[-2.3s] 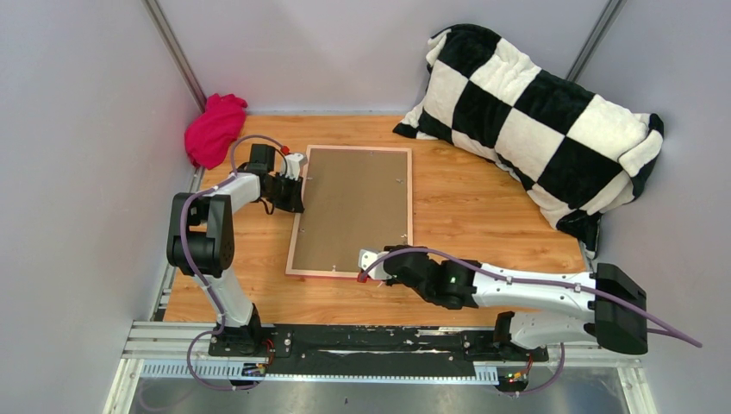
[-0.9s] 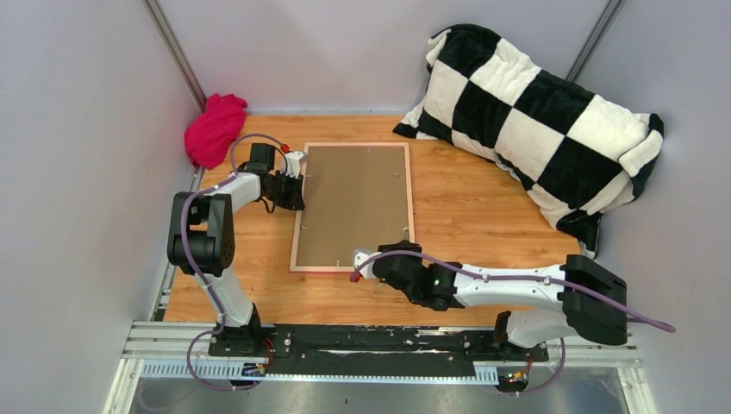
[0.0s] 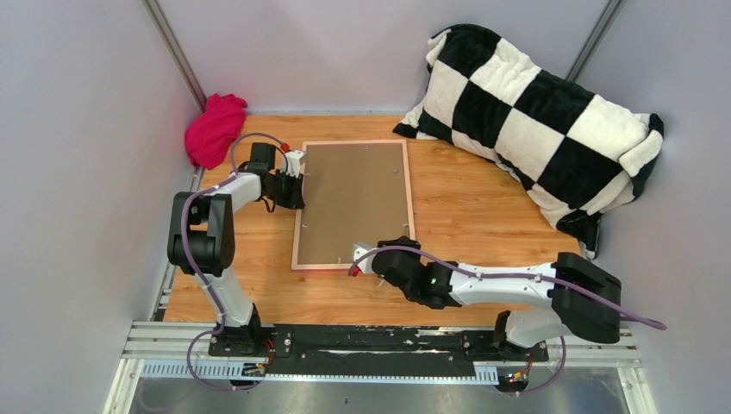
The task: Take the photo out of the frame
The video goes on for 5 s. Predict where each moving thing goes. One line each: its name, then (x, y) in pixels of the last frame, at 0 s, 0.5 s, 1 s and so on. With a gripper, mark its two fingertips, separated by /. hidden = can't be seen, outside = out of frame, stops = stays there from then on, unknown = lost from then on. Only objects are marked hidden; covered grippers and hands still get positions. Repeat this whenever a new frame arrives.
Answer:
robot's right gripper: (402, 244)/(404, 235) (408, 235)/(413, 227) (411, 238)/(417, 231) (402, 231)/(409, 224) (401, 238)/(407, 230) (403, 240)/(409, 232) (405, 240)/(410, 233) (412, 233)/(418, 226) stops

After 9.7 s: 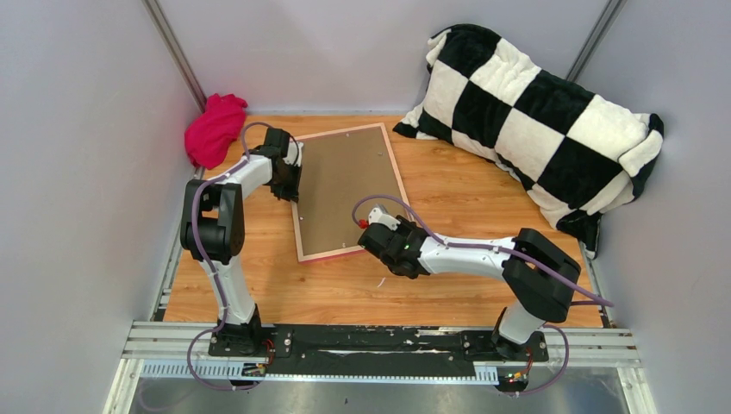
wooden picture frame: (347, 190) (347, 190) (347, 190) (345, 188) (342, 184) (342, 183) (342, 183) (341, 182) (339, 179) stops
robot's left gripper: (292, 200)/(297, 201) (292, 200)/(297, 201) (292, 200)/(297, 201) (292, 200)/(297, 201) (289, 197)/(294, 198) (290, 197)/(294, 198) (289, 197)/(294, 198) (290, 197)/(294, 198) (287, 194)/(292, 195) (291, 199)/(297, 201) (306, 152)/(328, 171)
robot's right gripper: (420, 236)/(425, 229) (418, 237)/(423, 230) (419, 238)/(424, 231) (418, 236)/(423, 229) (419, 224)/(424, 217) (423, 226)/(428, 219) (419, 229)/(424, 222) (420, 230)/(425, 223) (419, 216)/(424, 210) (414, 192)/(422, 185) (402, 231)/(406, 221)

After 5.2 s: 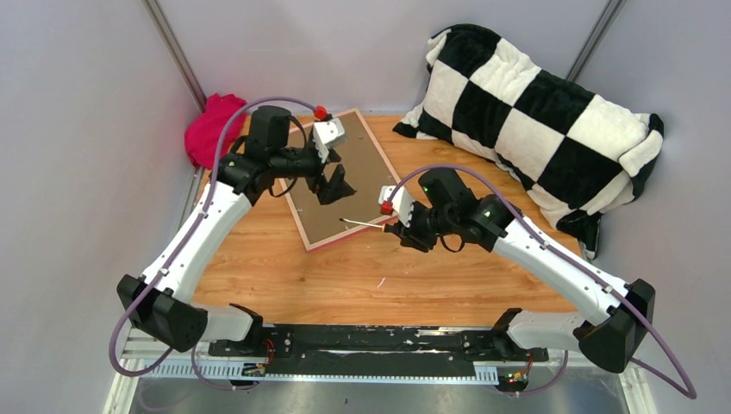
orange-handled screwdriver: (375, 225) (381, 226) (384, 228) (384, 228) (388, 216) (394, 200) (398, 191) stops
robot's left gripper: (341, 160)/(354, 190) (376, 201)/(378, 231) (390, 213)/(390, 238) (399, 227)/(398, 236) (399, 228)/(399, 230) (401, 207)/(401, 209) (405, 195)/(405, 197) (403, 190)/(404, 191) stops
robot's right gripper: (402, 242)/(404, 233) (408, 243)/(409, 233) (409, 243)/(411, 232) (408, 243)/(409, 233) (409, 238)/(411, 228) (412, 228)/(420, 204) (413, 204)/(417, 183) (405, 194)/(408, 176) (405, 193)/(408, 177) (405, 197)/(407, 179) (403, 189)/(404, 182)

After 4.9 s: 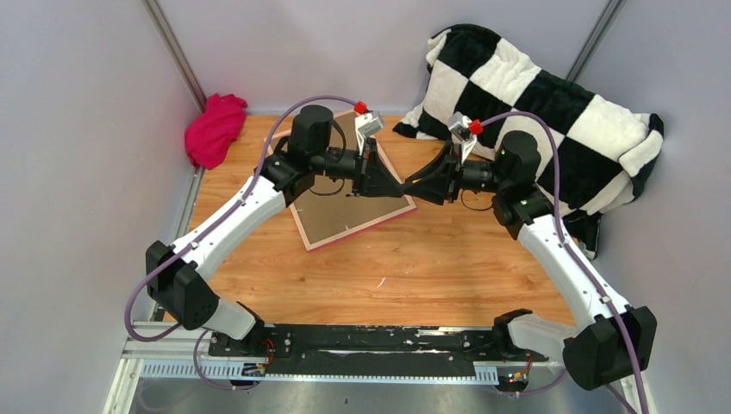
wooden picture frame: (337, 177) (337, 177) (337, 177) (337, 177) (337, 177) (337, 177) (337, 177) (339, 174) (347, 175) (354, 179) (354, 180)
orange-handled screwdriver: (397, 186) (396, 183) (405, 182) (404, 185) (401, 188) (400, 190) hidden hidden hidden (411, 166) (411, 154)
robot's left gripper: (401, 189)/(402, 190) (359, 144)/(370, 155) (315, 128)/(342, 138) (303, 101)/(329, 106) (299, 121)/(322, 119) (296, 125)/(318, 123) (297, 125)/(318, 123) (299, 126)/(314, 124) (308, 128)/(312, 128) (304, 132)/(316, 129) (288, 131)/(306, 129)
robot's right gripper: (403, 189)/(404, 182) (409, 183)/(413, 177) (405, 183)/(412, 177) (408, 189)/(416, 183) (404, 197)/(411, 191) (403, 198)/(410, 191) (404, 191)/(411, 185) (405, 191)/(412, 185) (417, 191)/(423, 186) (418, 184)/(424, 178) (422, 169)/(429, 162)

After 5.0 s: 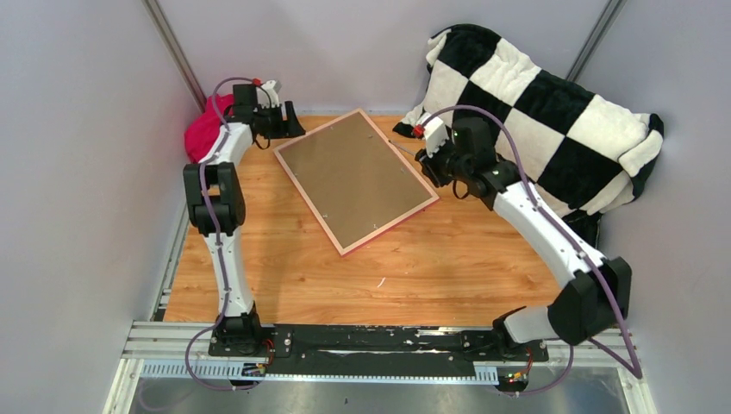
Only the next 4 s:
orange-handled screwdriver: (411, 153) (416, 199) (411, 206) (407, 211) (403, 214) (400, 207) (400, 205) (401, 206) (397, 210)
robot's left gripper: (287, 133)/(304, 132) (276, 174)/(297, 180) (307, 181)/(326, 197) (308, 198)/(326, 214) (303, 192)/(322, 208) (301, 189)/(321, 203) stops
robot's right gripper: (423, 171)/(430, 164) (435, 212)/(439, 202) (436, 219)/(437, 209) (426, 201)/(423, 191) (425, 205)/(421, 197) (419, 198)/(414, 191) (419, 202)/(413, 195) (420, 202)/(414, 196) (415, 207)/(409, 200)

